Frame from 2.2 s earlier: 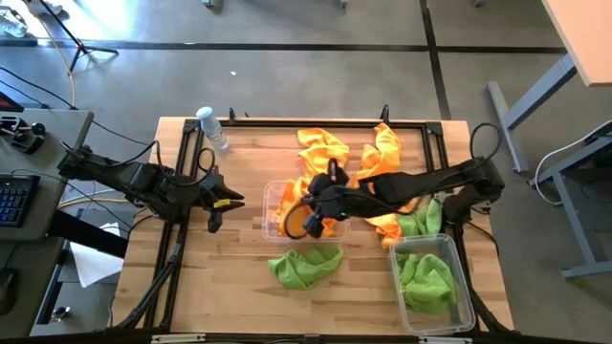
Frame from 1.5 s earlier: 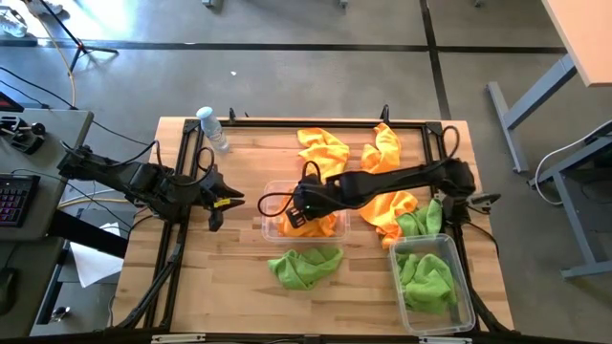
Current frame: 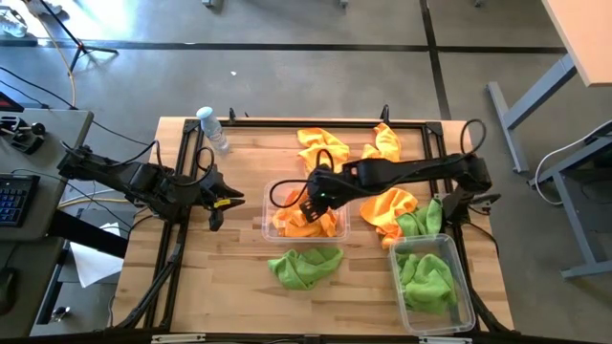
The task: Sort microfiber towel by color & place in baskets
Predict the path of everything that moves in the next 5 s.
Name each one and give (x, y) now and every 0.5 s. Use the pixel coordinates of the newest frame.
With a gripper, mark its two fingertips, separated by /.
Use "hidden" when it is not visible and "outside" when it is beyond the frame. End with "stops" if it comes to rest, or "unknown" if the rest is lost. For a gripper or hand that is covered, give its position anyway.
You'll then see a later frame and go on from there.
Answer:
robot's left gripper: (244, 196)/(245, 201) (244, 197)/(245, 201) (244, 197)/(245, 201) (246, 196)/(247, 201) (270, 198)/(272, 203) (300, 205)/(303, 209) (304, 193)/(306, 198) (295, 143)/(296, 146) (299, 130)/(299, 134) (309, 141)/(310, 146) (313, 148)/(316, 155)
robot's right gripper: (311, 206)/(319, 201) (328, 205)/(334, 200) (342, 213)/(342, 212) (359, 201)/(359, 201) (385, 197)/(385, 197) (398, 196)/(398, 196) (382, 205)/(382, 205) (383, 189)/(383, 189) (388, 174)/(388, 174) stops

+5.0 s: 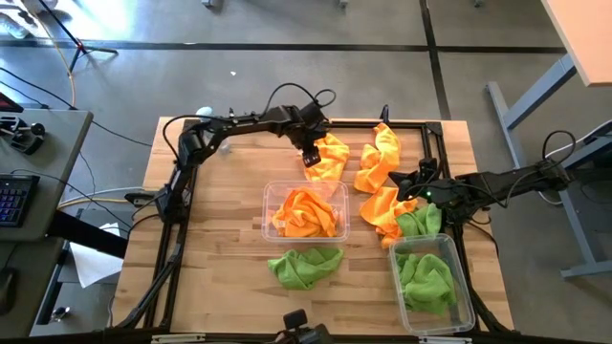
orange microfiber towel: (323, 154) (323, 154) (323, 154) (322, 154) (321, 155) (322, 156) (330, 138) (323, 142) (321, 179) (317, 211) (314, 212)
robot's left gripper: (313, 148)/(316, 155) (311, 154)/(313, 158) (314, 150)/(314, 150) (333, 151)/(334, 152) (326, 168)/(329, 173) (327, 166)/(327, 166) (325, 125)/(325, 125) (315, 125)/(315, 125) (311, 160)/(311, 160) (303, 192)/(303, 192) (310, 207)/(310, 207)
robot's right gripper: (389, 173)/(389, 173) (389, 174)/(389, 174) (389, 178)/(389, 178) (387, 185)/(387, 185) (386, 185)/(386, 185) (386, 185)/(386, 185) (386, 186)/(386, 186) (386, 189)/(386, 188) (385, 195)/(385, 195) stops

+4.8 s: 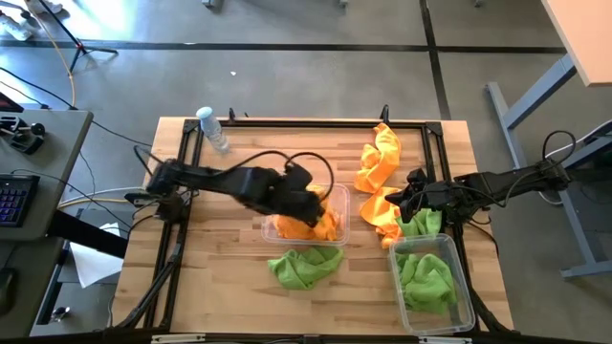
robot's left gripper: (305, 193)/(305, 193) (314, 216)/(314, 216) (319, 220)/(319, 220) (319, 214)/(321, 215) (318, 206)/(323, 209) (314, 187)/(318, 191) (299, 195)/(300, 197) (265, 185)/(265, 185) (253, 186)/(253, 186) stops
robot's right gripper: (385, 198)/(385, 198) (385, 198)/(385, 198) (386, 200)/(386, 200) (387, 200)/(387, 200) (387, 202)/(387, 202) (387, 201)/(387, 201) (378, 189)/(378, 189) (385, 176)/(385, 176) (384, 160)/(391, 161) (379, 161)/(391, 162) (375, 169)/(380, 168)

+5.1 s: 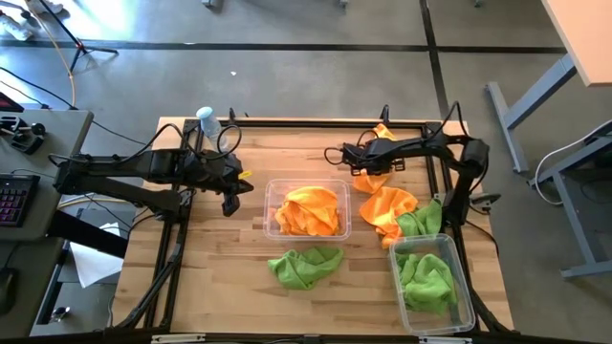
orange microfiber towel: (377, 161) (375, 165) (378, 164) (347, 160) (307, 183) (292, 203) (297, 206) (300, 205) stops
robot's left gripper: (253, 188)/(253, 188) (256, 187)/(256, 187) (255, 187)/(255, 187) (246, 179)/(246, 179) stops
robot's right gripper: (376, 169)/(378, 169) (384, 160)/(384, 160) (391, 153)/(391, 153) (365, 153)/(365, 153) (318, 175)/(318, 175) (310, 201)/(310, 201) (302, 219)/(302, 219) (298, 222)/(298, 222) (298, 217)/(298, 217) (292, 212)/(298, 208) (309, 209)/(316, 203)

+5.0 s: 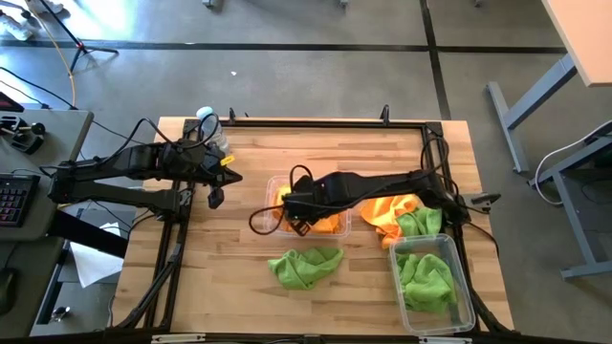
robot's left gripper: (242, 178)/(242, 178) (242, 178)/(242, 178) (242, 178)/(242, 178) (242, 177)/(242, 177) (247, 176)/(247, 176) (271, 211)/(271, 211) (284, 252)/(284, 252) (292, 273)/(292, 273) (298, 275)/(298, 275) (303, 277)/(306, 284) (302, 288)/(305, 293)
robot's right gripper: (309, 209)/(316, 203) (321, 208)/(323, 206) (326, 209)/(326, 209) (357, 206)/(357, 206) (385, 197)/(385, 197) (388, 196)/(388, 196) (395, 202)/(395, 202) (399, 210)/(399, 210) stops

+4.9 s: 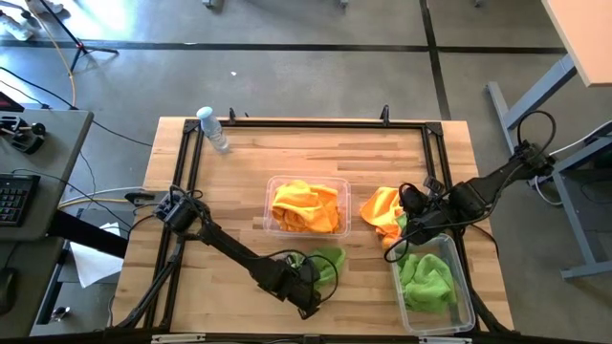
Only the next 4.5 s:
green microfiber towel: (313, 267) (324, 277) (338, 279) (351, 271) (349, 267) (345, 265) (359, 254) (395, 251) (412, 267) (418, 277)
robot's left gripper: (302, 286)/(306, 294) (308, 297)/(308, 297) (318, 282)/(318, 282) (327, 270)/(327, 270) (348, 270)/(348, 270) (350, 268)/(350, 268) (344, 259)/(345, 266) (319, 241)/(320, 249) (312, 233)/(312, 241) (304, 226)/(304, 235)
robot's right gripper: (404, 209)/(404, 209) (402, 210)/(402, 210) (395, 222)/(395, 222) (371, 261)/(370, 253) (349, 275)/(347, 261) (343, 270)/(342, 260) (362, 256)/(362, 256) (400, 253)/(400, 253) (435, 265)/(435, 265) (424, 290)/(424, 290)

